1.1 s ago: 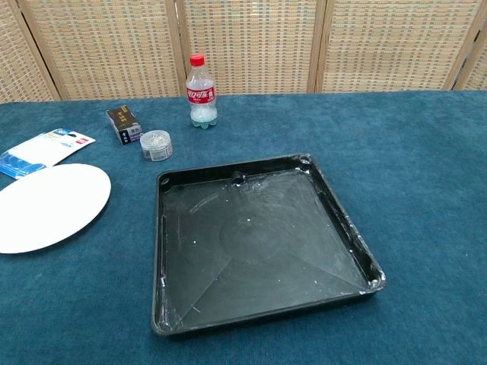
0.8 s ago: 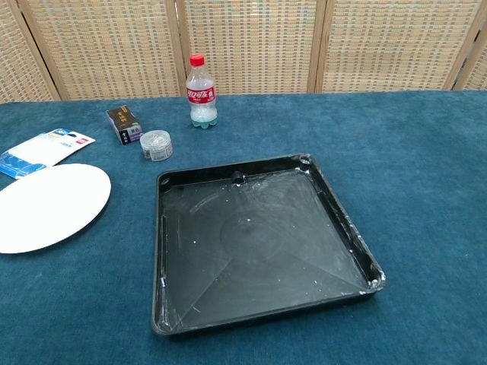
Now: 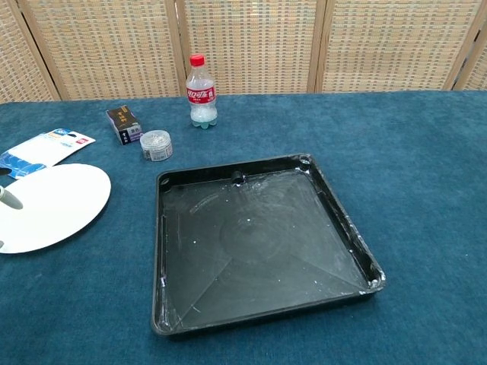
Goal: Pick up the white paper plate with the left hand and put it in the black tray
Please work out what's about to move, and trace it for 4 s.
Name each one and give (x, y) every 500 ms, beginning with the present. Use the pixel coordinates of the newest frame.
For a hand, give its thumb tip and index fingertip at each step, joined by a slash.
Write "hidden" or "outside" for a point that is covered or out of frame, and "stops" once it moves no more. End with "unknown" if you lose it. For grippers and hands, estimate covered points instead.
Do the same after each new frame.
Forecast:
white paper plate: (43, 208) (43, 208) (44, 205) (46, 191) (48, 148) (90, 99) (217, 158) (265, 196) (267, 220)
left robot hand: (2, 243)/(21, 207) (11, 259)/(30, 224) (21, 250)/(37, 215) (16, 220)/(22, 213) (4, 143)/(9, 142) (31, 83)/(38, 81) (176, 139)/(184, 136) (230, 190)/(235, 182) (224, 240)/(264, 159)

